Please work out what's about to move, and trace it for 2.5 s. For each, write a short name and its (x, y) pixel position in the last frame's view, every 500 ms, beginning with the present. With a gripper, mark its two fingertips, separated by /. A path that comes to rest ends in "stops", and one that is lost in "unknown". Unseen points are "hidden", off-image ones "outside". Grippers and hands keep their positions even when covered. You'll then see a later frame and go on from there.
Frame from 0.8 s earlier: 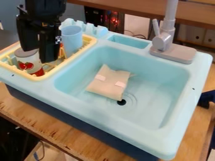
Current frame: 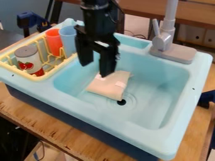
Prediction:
folded beige cloth: (110, 82) (110, 82) (108, 82) (106, 82) (98, 95) (93, 102)
black robot gripper: (86, 64)/(107, 75) (101, 69)/(120, 79) (107, 72)/(126, 82) (102, 76)/(121, 85) (94, 91)/(113, 101) (88, 100)/(107, 109)

